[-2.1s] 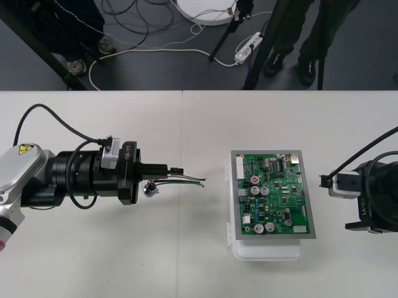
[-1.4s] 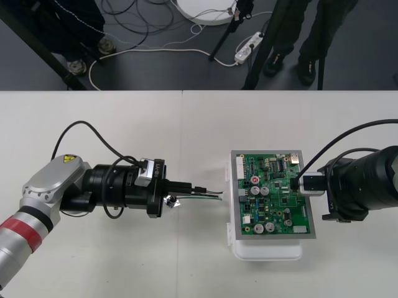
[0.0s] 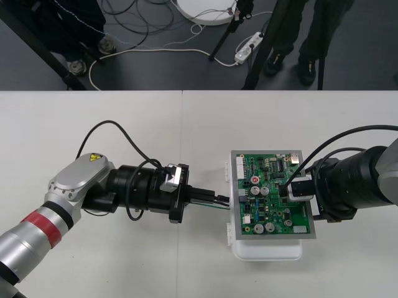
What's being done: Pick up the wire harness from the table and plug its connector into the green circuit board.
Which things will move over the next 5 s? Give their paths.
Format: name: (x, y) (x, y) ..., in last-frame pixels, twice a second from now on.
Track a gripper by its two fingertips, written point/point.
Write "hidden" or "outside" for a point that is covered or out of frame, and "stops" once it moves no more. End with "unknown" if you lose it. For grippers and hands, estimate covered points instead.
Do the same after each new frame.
wire harness: (203, 201) (205, 201) (207, 202) (208, 201) (209, 201) stops
left gripper: (215, 194)/(213, 200) (217, 196)/(216, 202) (220, 198)/(219, 205) (221, 196)/(220, 203) (222, 195)/(221, 202) (223, 195)/(222, 202) (224, 195)/(224, 202) (225, 195)/(224, 202) stops

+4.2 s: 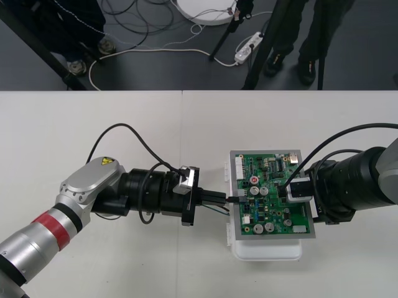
left gripper: (226, 196)/(225, 202) (227, 195)/(226, 202) (228, 195)/(228, 202) (229, 195)/(229, 201) (229, 192)/(229, 201) (218, 169)/(217, 214) (190, 166)/(187, 210) (162, 163)/(157, 207) (140, 150)/(129, 196) (118, 134)/(102, 182) (102, 131)/(80, 183)
right gripper: (305, 173)/(310, 220) (305, 174)/(311, 221) (305, 174)/(311, 222) (305, 174)/(311, 222) (306, 174)/(312, 222) (310, 173)/(316, 220) (329, 163)/(338, 214) (349, 152)/(360, 209) (364, 152)/(376, 211) (378, 155)/(390, 215) (386, 156)/(397, 218)

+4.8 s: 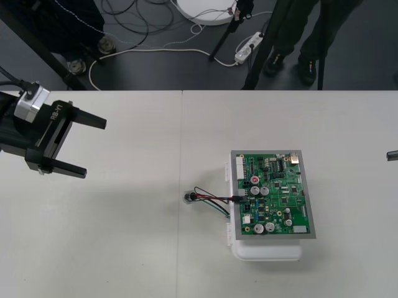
left gripper: (106, 124)/(86, 173) (95, 141)/(71, 197) (85, 157)/(56, 221) (76, 172)/(44, 241) (75, 176)/(44, 245) (77, 166)/(53, 231) (78, 159)/(59, 221) stops
right gripper: (387, 156)/(397, 217) (385, 156)/(397, 219) (384, 156)/(397, 220) (382, 157)/(397, 221) (378, 159)/(397, 223) (374, 182)/(397, 248) (377, 193)/(397, 259) (380, 189)/(397, 255) stops

